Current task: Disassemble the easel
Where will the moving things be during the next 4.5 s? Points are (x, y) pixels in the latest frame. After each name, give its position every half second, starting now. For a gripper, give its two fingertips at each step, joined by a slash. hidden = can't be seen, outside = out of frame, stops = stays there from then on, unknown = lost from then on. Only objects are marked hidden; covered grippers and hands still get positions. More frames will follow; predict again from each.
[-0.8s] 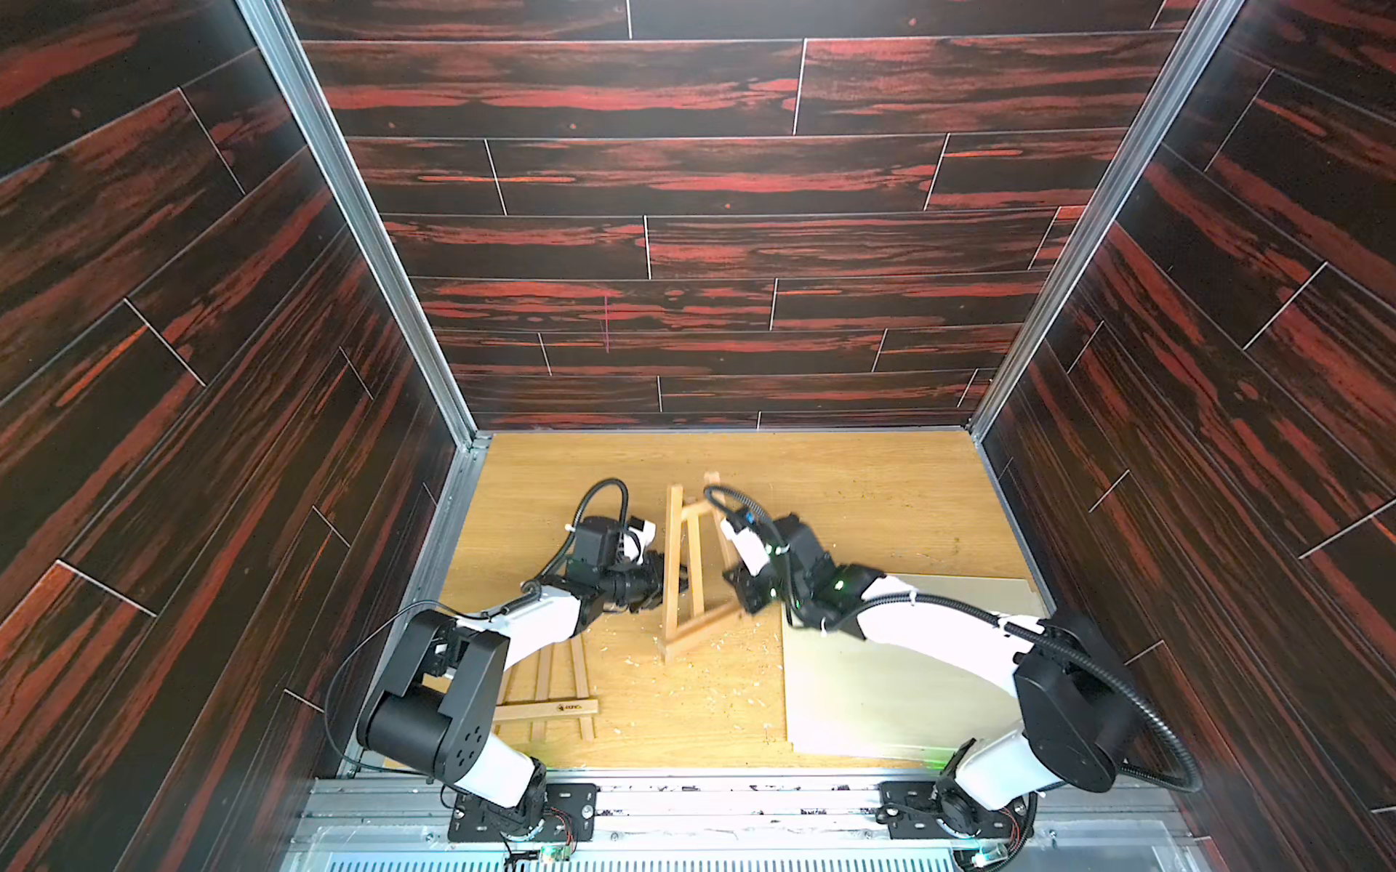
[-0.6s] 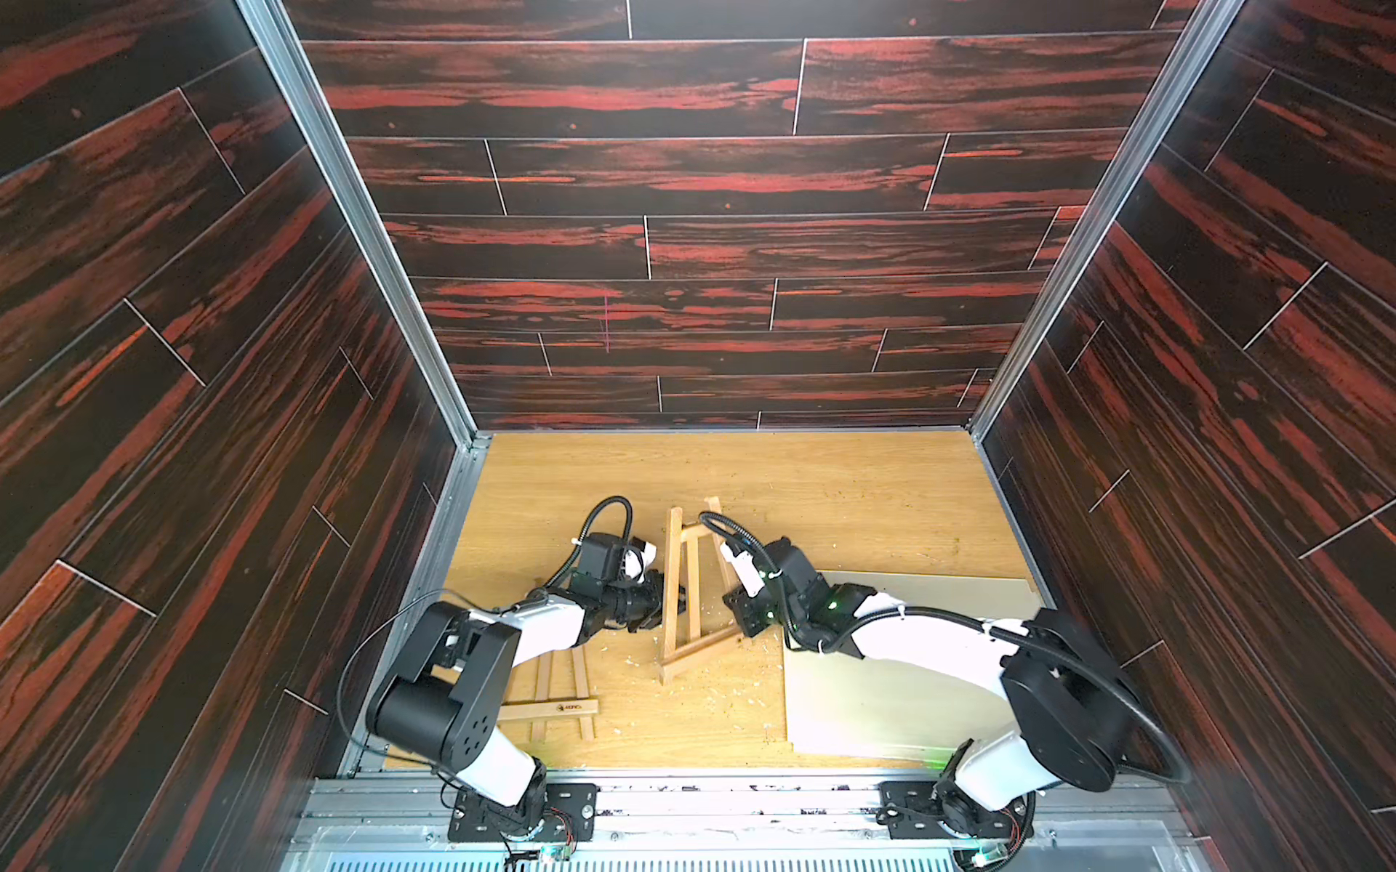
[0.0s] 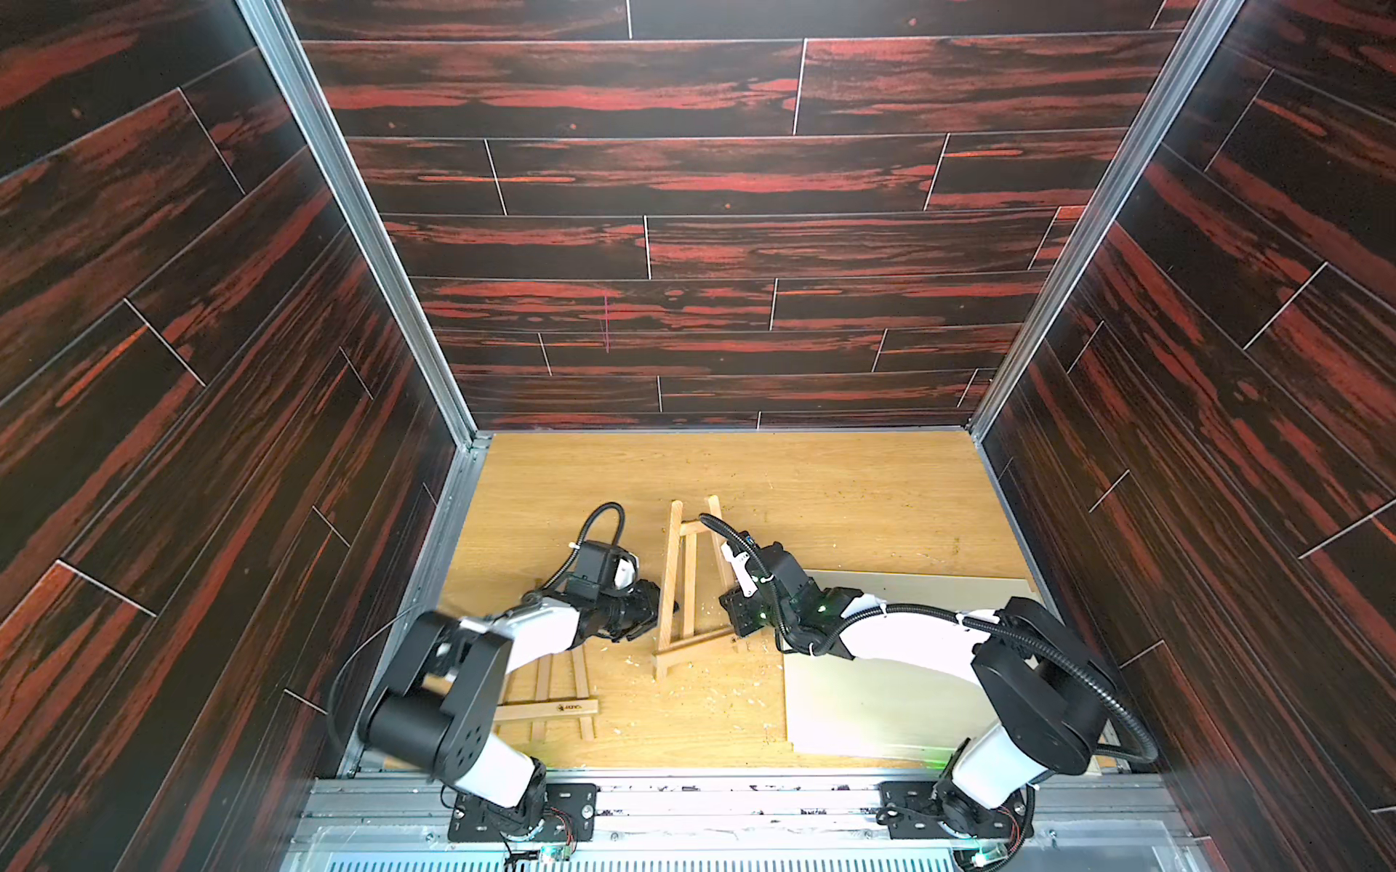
small wooden easel: (694, 595) (691, 591) (687, 615) (693, 629) stops
robot's left gripper: (663, 618)/(679, 607) (626, 599)/(650, 584) (592, 595)/(630, 576) (587, 590)/(628, 571) (579, 593)/(622, 573) (563, 587)/(613, 569) (514, 566)/(570, 550) (492, 571)/(547, 555) (497, 557)/(549, 542) (498, 557)/(549, 542)
robot's right gripper: (721, 601)/(730, 597) (717, 600)/(726, 597) (718, 623)/(727, 621) (723, 637)/(733, 635) (725, 637)/(737, 635) (724, 610)/(760, 605) (804, 560)/(854, 560) (882, 542)/(933, 550) (889, 540)/(941, 543) (901, 551)/(953, 553)

